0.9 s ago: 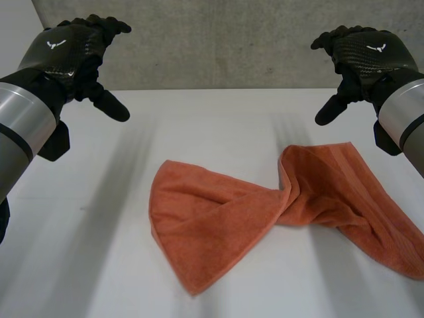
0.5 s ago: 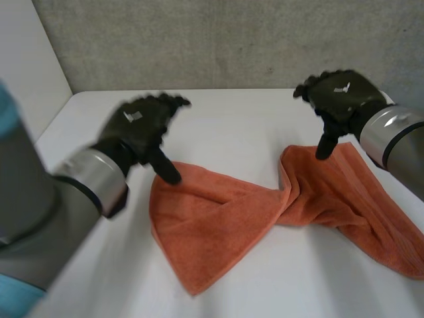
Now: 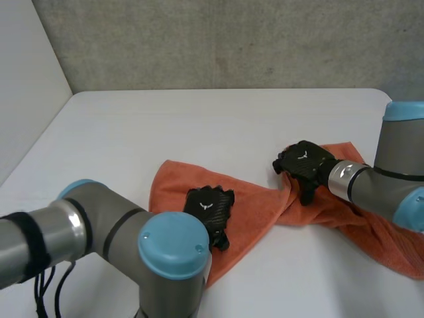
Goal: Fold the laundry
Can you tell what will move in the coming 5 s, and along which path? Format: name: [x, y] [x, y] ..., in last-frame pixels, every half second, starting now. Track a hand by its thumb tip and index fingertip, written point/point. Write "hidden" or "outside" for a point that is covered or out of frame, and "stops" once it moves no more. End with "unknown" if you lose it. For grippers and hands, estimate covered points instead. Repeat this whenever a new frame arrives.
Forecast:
orange towel: [284, 214] [284, 176] [263, 187] [248, 201] [237, 169] [211, 87] [239, 96] [213, 166] [214, 169] [217, 163] [217, 73]
left hand: [225, 247]/[233, 195] [185, 148]/[187, 128] [156, 164]/[162, 134] [146, 204]/[157, 156] [144, 188]/[156, 139] [119, 93]/[126, 67] [122, 125]/[126, 112] [134, 201]/[136, 183] [121, 200]/[123, 188] [101, 163]/[103, 151] [87, 96]/[89, 80]
right hand: [305, 202]/[277, 172] [302, 134]/[292, 121] [276, 155]/[263, 130] [260, 186]/[239, 150] [274, 162]/[251, 132] [293, 84]/[282, 60] [296, 129]/[286, 111] [296, 200]/[281, 178] [303, 193]/[291, 174] [335, 190]/[308, 164] [341, 110]/[322, 81]

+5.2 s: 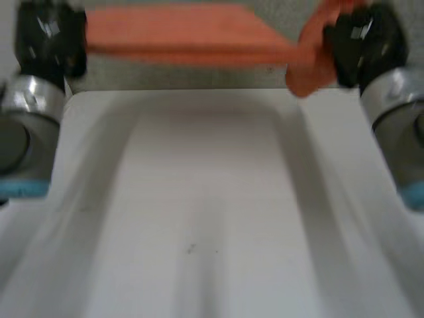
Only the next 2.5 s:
orange towel: [217, 37] [219, 173] [222, 176] [222, 176] [221, 171] [217, 152]
left hand: [81, 69]/[83, 51] [107, 186]/[111, 172] [105, 187]/[110, 173] [103, 187]/[108, 172] [95, 176]/[100, 162] [64, 133]/[68, 119]
right hand: [344, 79]/[328, 48] [326, 198]/[304, 164] [336, 191]/[311, 155] [333, 206]/[312, 183] [346, 182]/[333, 167] [423, 153]/[407, 133]

